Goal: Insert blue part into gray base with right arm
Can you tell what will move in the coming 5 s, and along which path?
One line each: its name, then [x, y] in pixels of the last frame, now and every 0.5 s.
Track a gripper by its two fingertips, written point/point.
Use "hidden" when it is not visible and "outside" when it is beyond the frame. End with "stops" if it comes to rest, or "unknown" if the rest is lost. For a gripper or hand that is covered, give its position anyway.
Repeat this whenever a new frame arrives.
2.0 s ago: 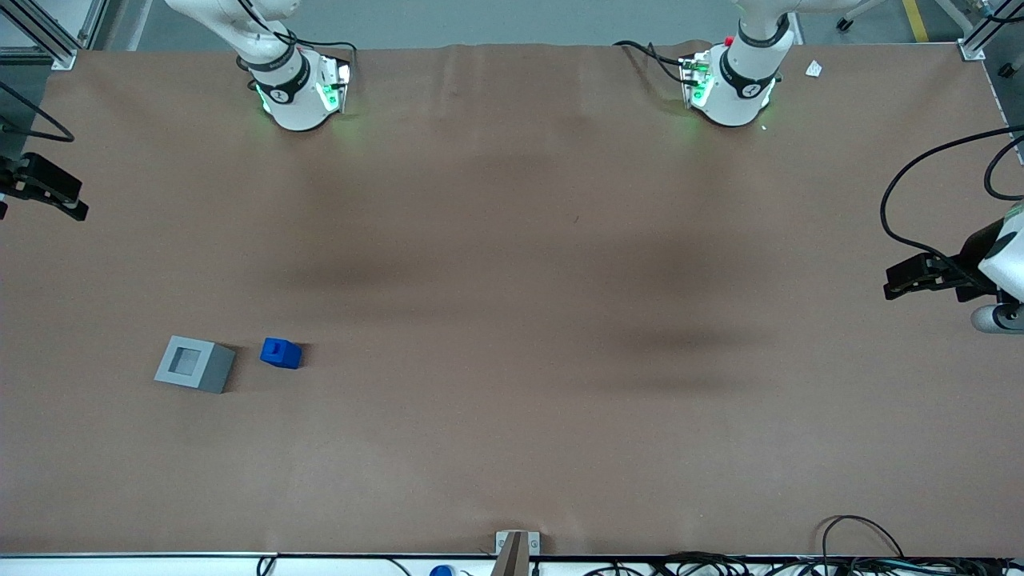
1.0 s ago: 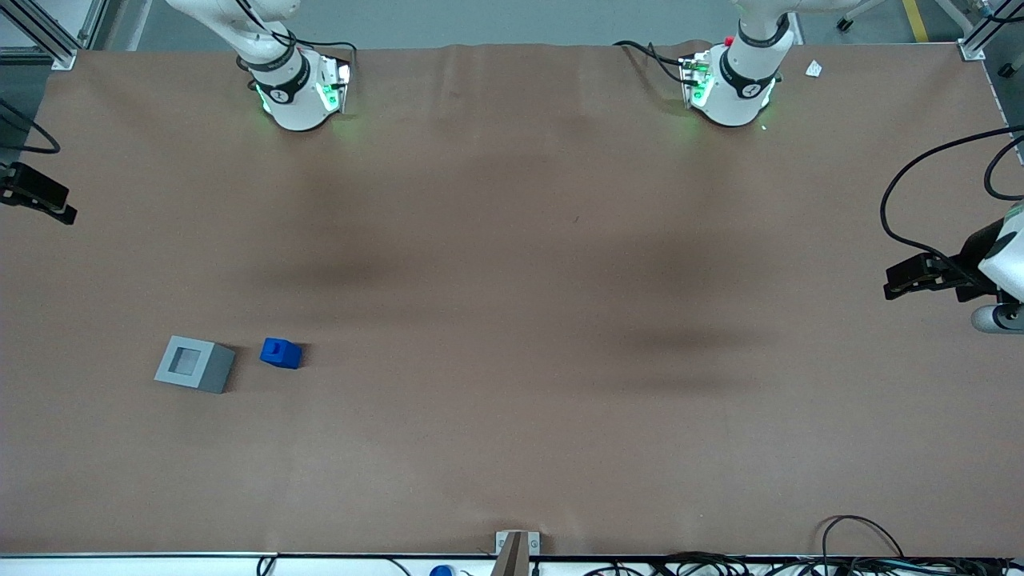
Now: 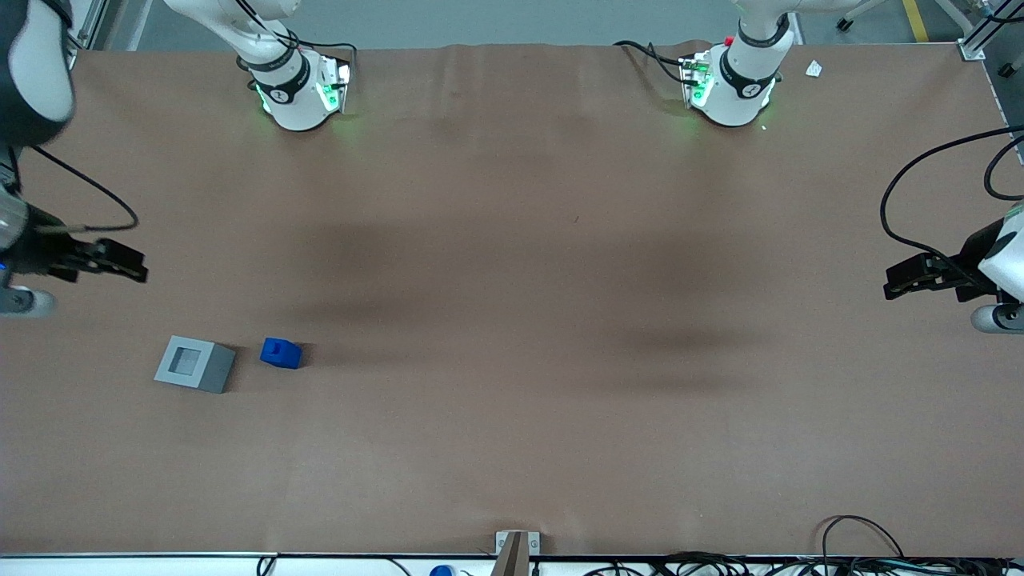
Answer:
gripper: [84, 277]/[145, 278] [169, 340]/[220, 342] [233, 344]/[276, 352] [261, 341]/[303, 348] [270, 343]/[312, 349] [264, 344]/[306, 350] [263, 344]/[305, 350] [254, 343]/[297, 349] [250, 347]/[292, 354] [258, 343]/[298, 352] [266, 341]/[298, 348]

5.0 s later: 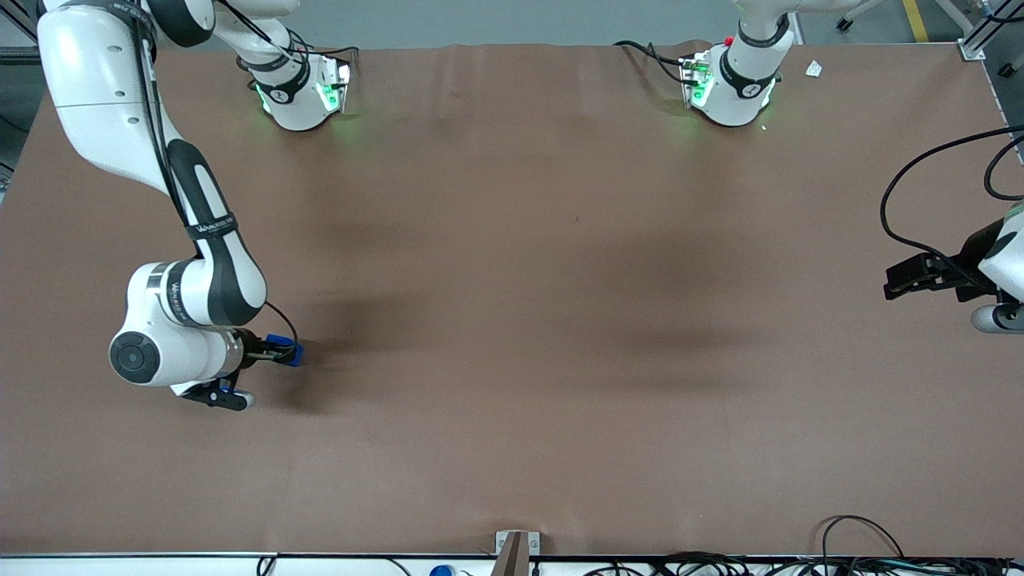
blue block part: [283, 350] [285, 350] [285, 351] [285, 352] [257, 349] [173, 330] [171, 341] [171, 350] [175, 356] stops
gripper: [266, 341]/[298, 348] [275, 337]/[302, 344] [276, 338]/[300, 345] [276, 342]/[297, 347] [250, 340]/[272, 346] [157, 319]/[181, 326] [149, 326]/[172, 333] [158, 339]/[181, 345] [164, 346]/[187, 351] [167, 351]/[189, 355] [154, 350]/[195, 358]

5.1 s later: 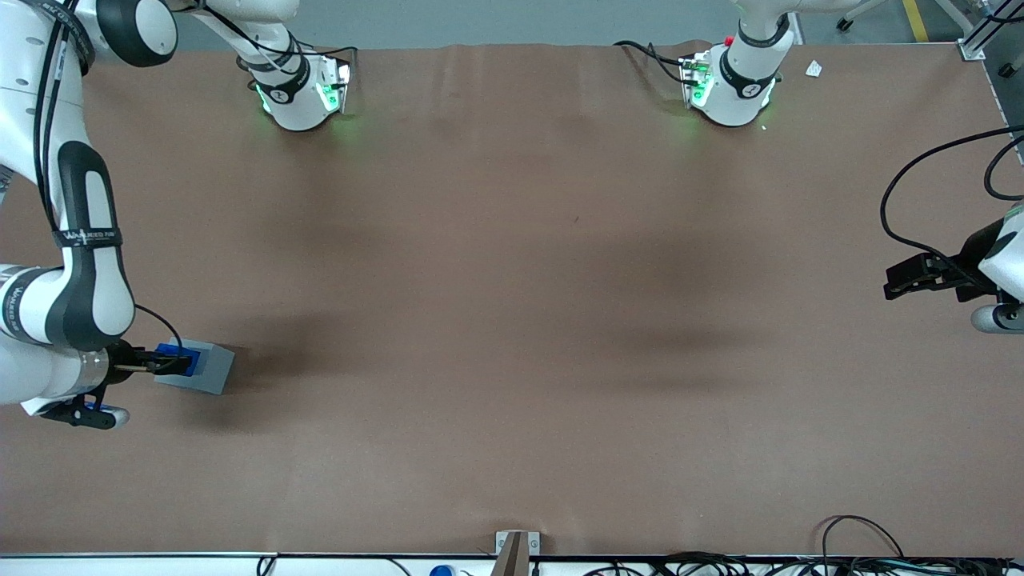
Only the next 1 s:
gripper: [152, 350]/[194, 359] [72, 331]/[123, 341] [3, 233]/[71, 239]

